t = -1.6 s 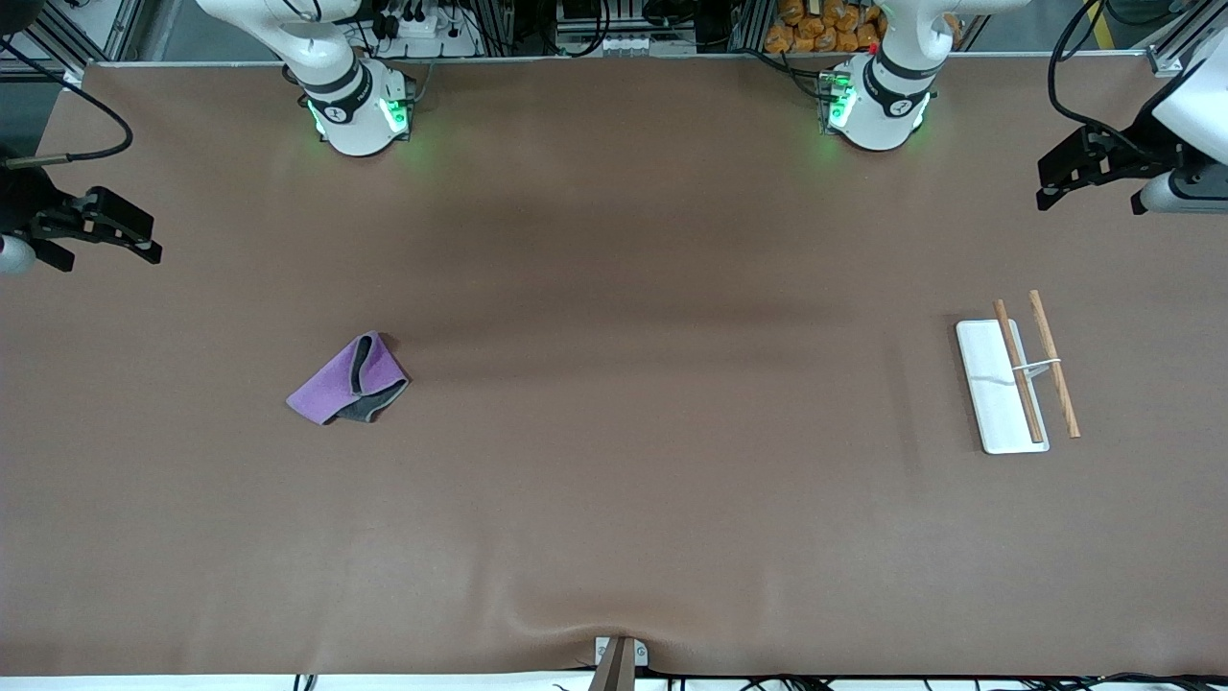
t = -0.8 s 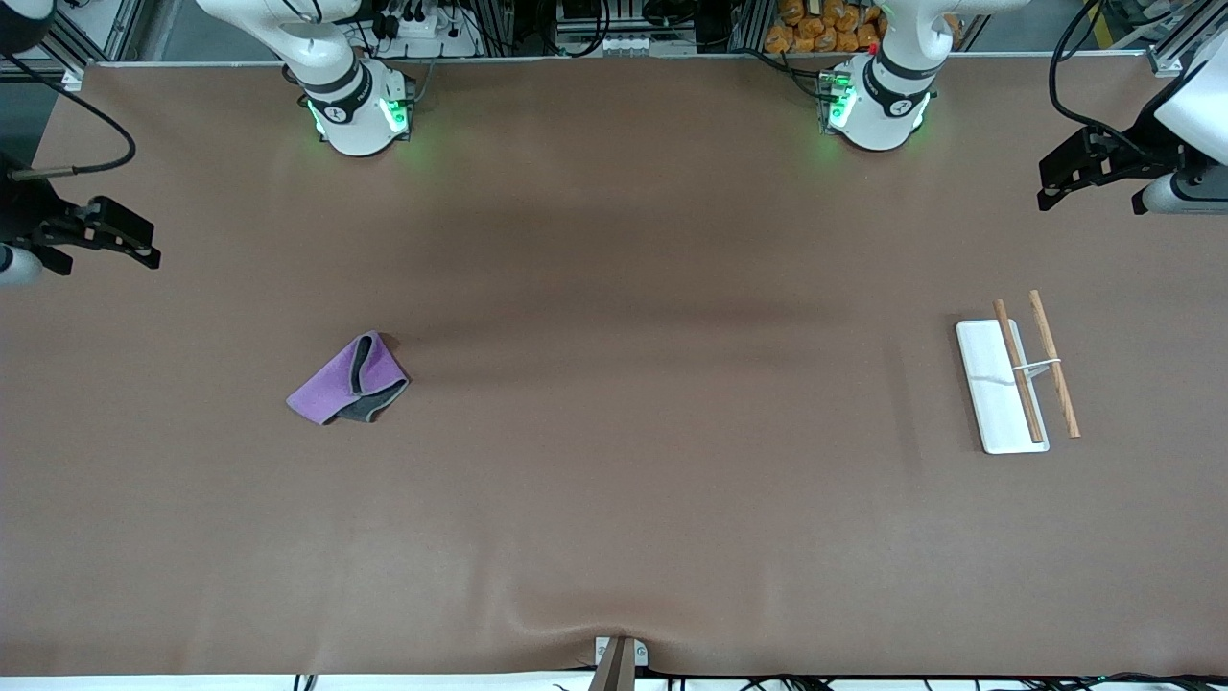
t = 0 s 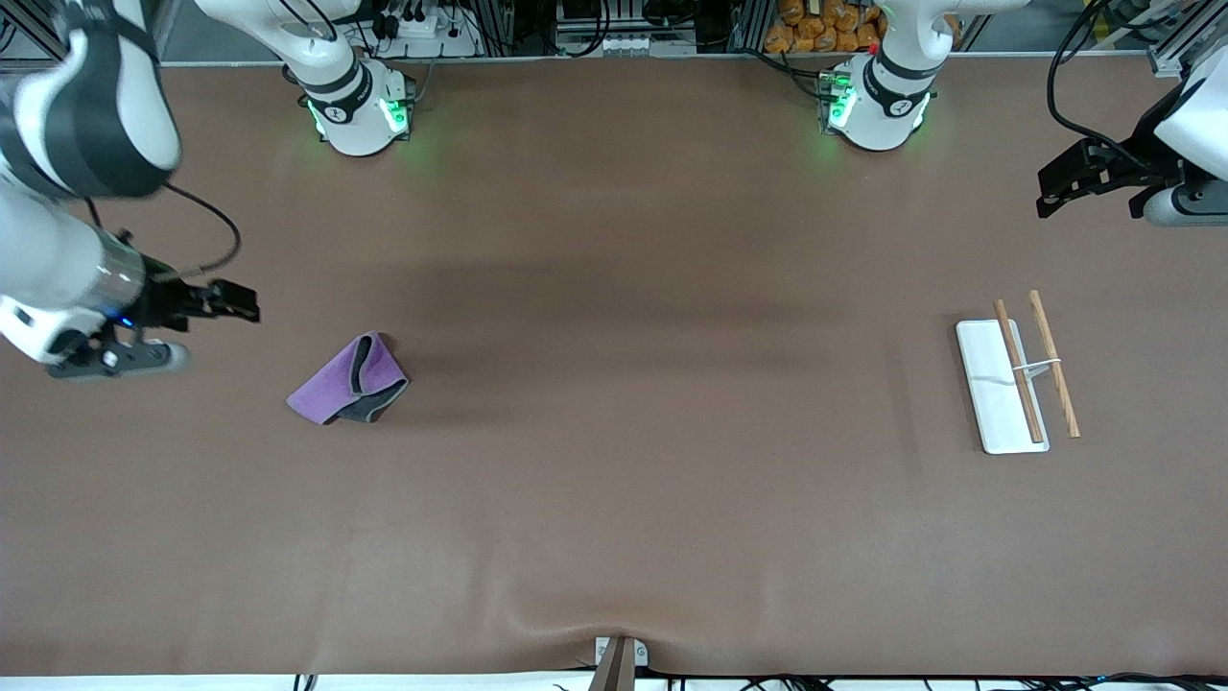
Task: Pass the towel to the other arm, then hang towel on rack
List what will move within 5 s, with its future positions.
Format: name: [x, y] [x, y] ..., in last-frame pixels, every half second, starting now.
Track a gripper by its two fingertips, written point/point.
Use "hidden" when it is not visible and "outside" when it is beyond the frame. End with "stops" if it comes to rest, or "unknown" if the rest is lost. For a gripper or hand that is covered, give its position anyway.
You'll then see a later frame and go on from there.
purple towel: [351, 382] [351, 382] [351, 382] [351, 382] [351, 382] [351, 383] [353, 384] [361, 383] [382, 381] [435, 368] [512, 338]
robot's left gripper: [1043, 212]/[1127, 211] [1041, 214]/[1126, 213] [1040, 216]/[1124, 216] [1031, 224]/[1114, 224] [1022, 236]/[1104, 236] [1023, 236]/[1104, 236] [1025, 236]/[1107, 236] [1024, 236]/[1106, 236] [1011, 235]/[1092, 236] [976, 233]/[1056, 232] [914, 227]/[992, 222]
robot's right gripper: [188, 324]/[254, 315] [232, 359]/[291, 353] [277, 374]/[330, 369] [328, 373]/[377, 365] [344, 366]/[389, 359] [361, 351]/[383, 347] [370, 348]/[372, 348] [363, 349]/[365, 349] [381, 348]/[383, 348] [428, 339]/[430, 340] [517, 308]/[519, 309]

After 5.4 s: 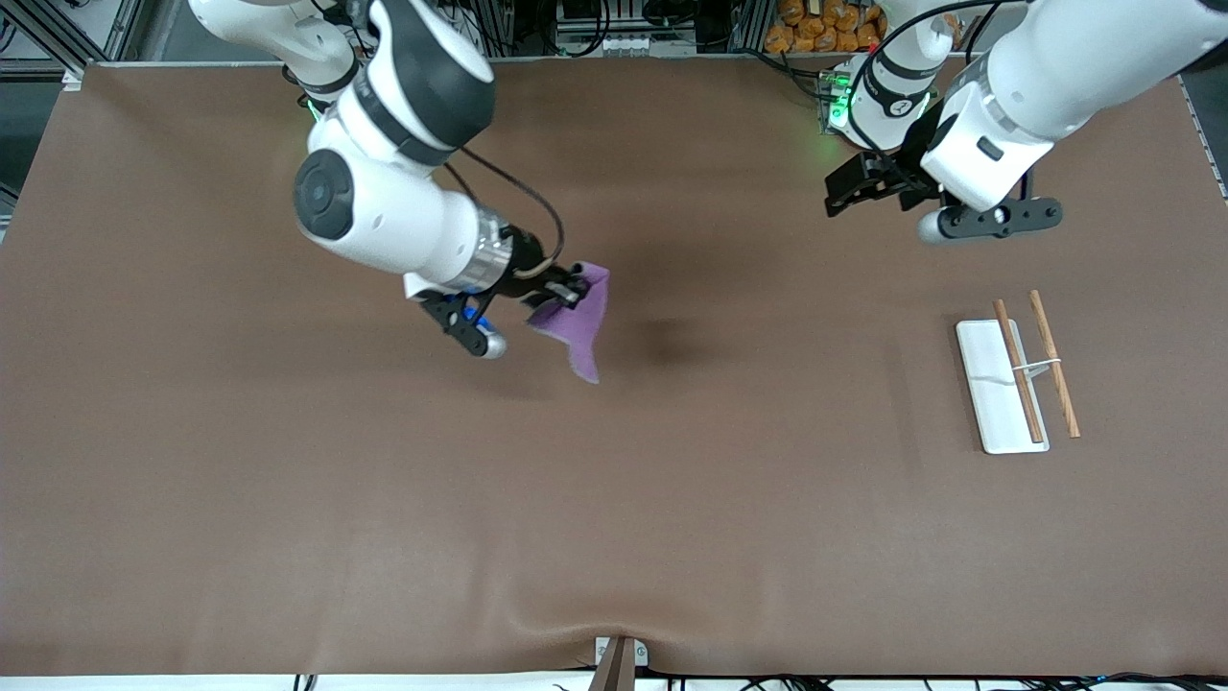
purple towel: [576, 317] [634, 297] [663, 292] [673, 286] [673, 286] [673, 286] [673, 288] [673, 288] [708, 290] [767, 313] [834, 317]
robot's left gripper: [831, 210]/[899, 204] [766, 226]/[823, 207] [721, 232]/[760, 187] [698, 259]/[714, 200] [698, 256]/[707, 201] [691, 252]/[698, 203] [683, 244]/[689, 211] [685, 230]/[685, 229] [696, 238]/[696, 236] [800, 261]/[800, 260] [860, 273]/[861, 272]
robot's right gripper: [585, 288]/[587, 289] [651, 271]/[652, 273] [678, 263]/[679, 265] [691, 255]/[692, 257] [691, 256]/[692, 258] [691, 256]/[692, 258] [690, 255]/[692, 257] [691, 255]/[692, 257] [677, 238]/[697, 273] [611, 255]/[640, 305] [444, 302]/[485, 343]

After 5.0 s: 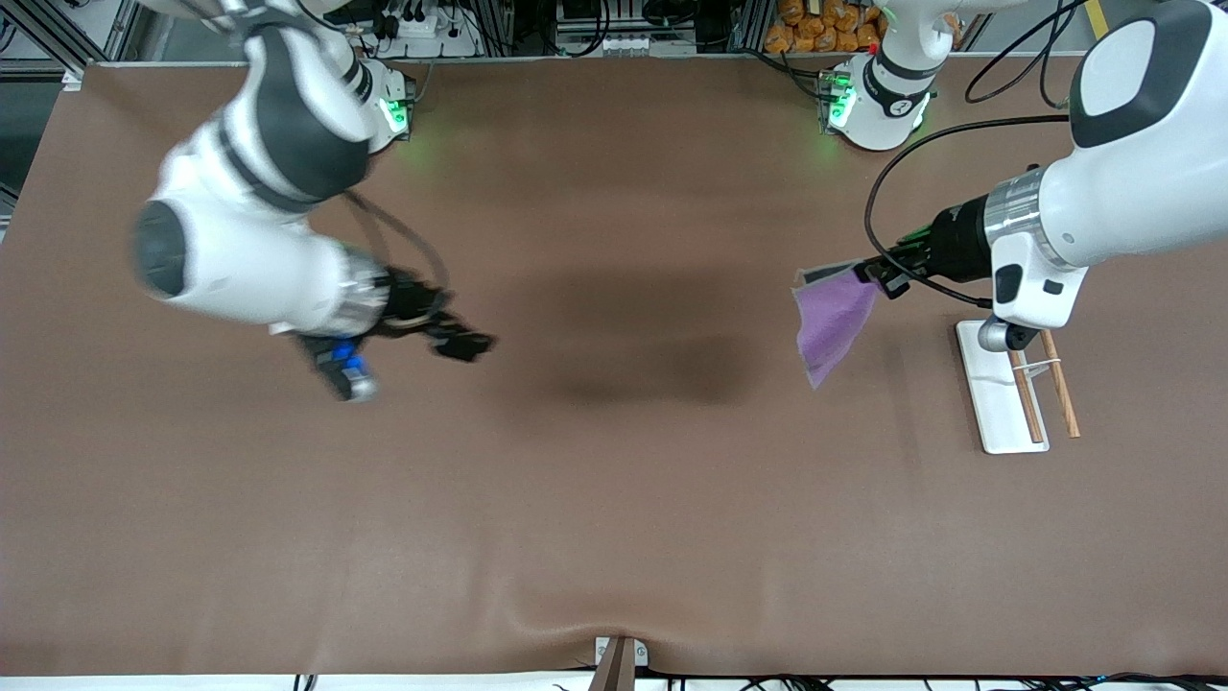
purple towel: [831, 317] [896, 320] [949, 347] [988, 341] [1018, 332] [1027, 336] [1036, 341] [1040, 344] [1031, 344] [1021, 344] [1021, 344]
robot's left gripper: [857, 273]/[857, 272] [921, 273]/[922, 273] [1002, 296]/[1003, 296] [1061, 301]/[1061, 302] [1114, 299]/[1114, 300] [1130, 318]/[1130, 319] [1144, 334]/[1144, 335] [1148, 357]/[1149, 358] [1140, 351]/[1146, 362] [1159, 336]/[1195, 383] [1161, 310]/[1216, 357]
robot's right gripper: [455, 300]/[495, 341] [296, 329]/[356, 345] [146, 310]/[220, 307] [97, 262]/[172, 258] [70, 273]/[149, 272] stops

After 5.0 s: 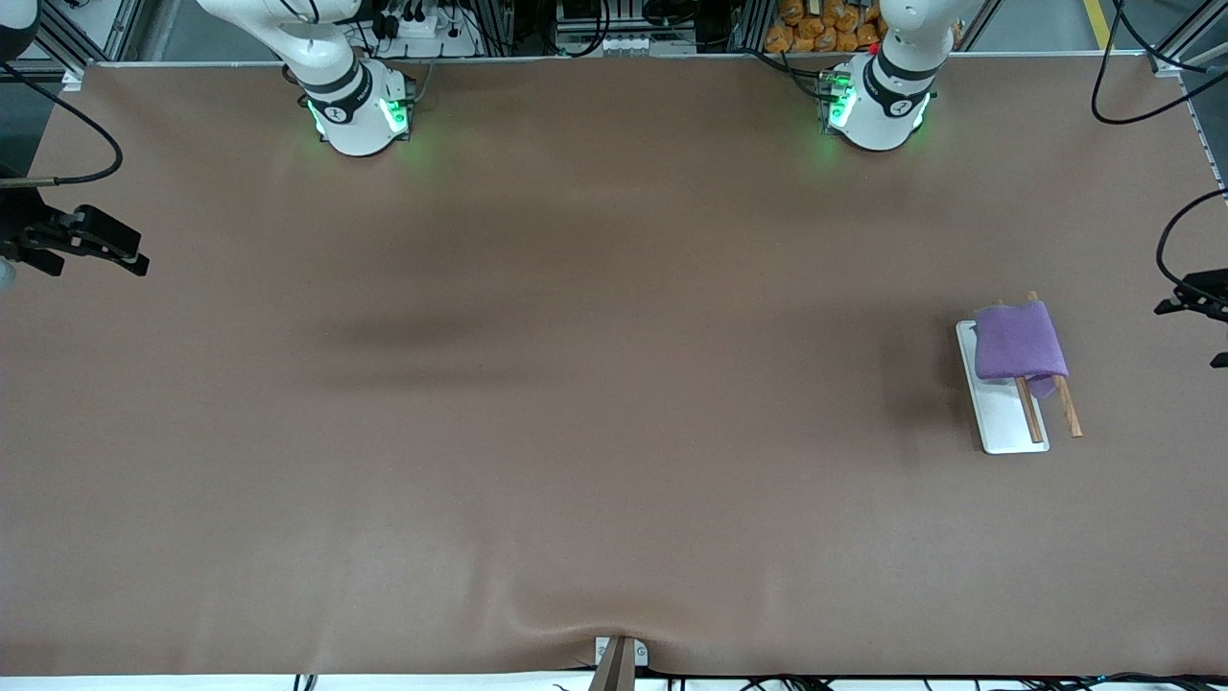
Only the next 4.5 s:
robot's left gripper: [1163, 311]/[1216, 359] [1065, 283]/[1139, 315] [993, 255]/[1074, 269] [991, 245]/[1075, 251] [992, 249]/[1076, 254] [998, 252]/[1081, 256] [998, 252]/[1081, 257] [999, 256]/[1083, 260] [1009, 251]/[1096, 252] [1010, 233]/[1091, 228]

